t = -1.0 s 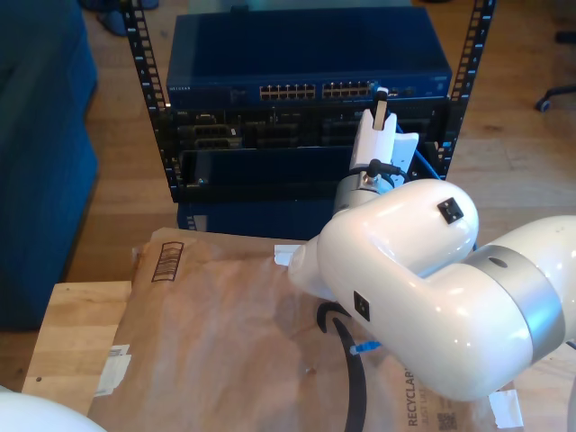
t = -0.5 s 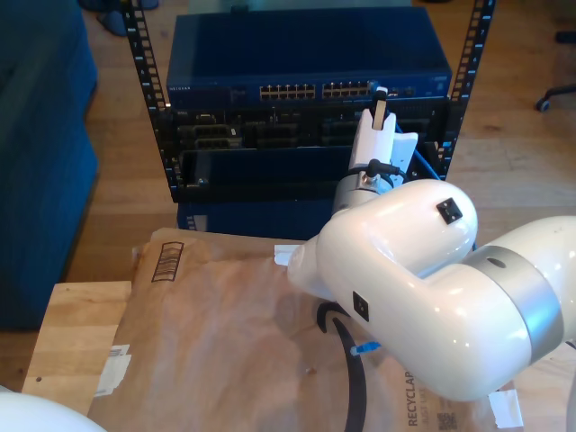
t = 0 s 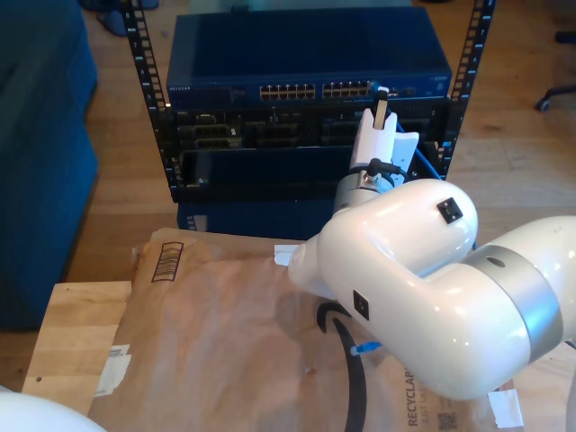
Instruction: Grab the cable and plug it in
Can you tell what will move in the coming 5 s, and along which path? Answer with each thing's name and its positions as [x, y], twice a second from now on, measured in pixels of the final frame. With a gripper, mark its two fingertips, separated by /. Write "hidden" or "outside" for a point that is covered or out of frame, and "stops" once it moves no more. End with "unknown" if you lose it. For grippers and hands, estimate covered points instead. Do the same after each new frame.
robot's right gripper: [380, 95]/[379, 99] [380, 94]/[379, 99] [377, 95]/[376, 99] [368, 85]/[367, 90] [389, 101]/[386, 119] [366, 103]/[372, 147] [529, 117]/[550, 172] outside outside outside outside

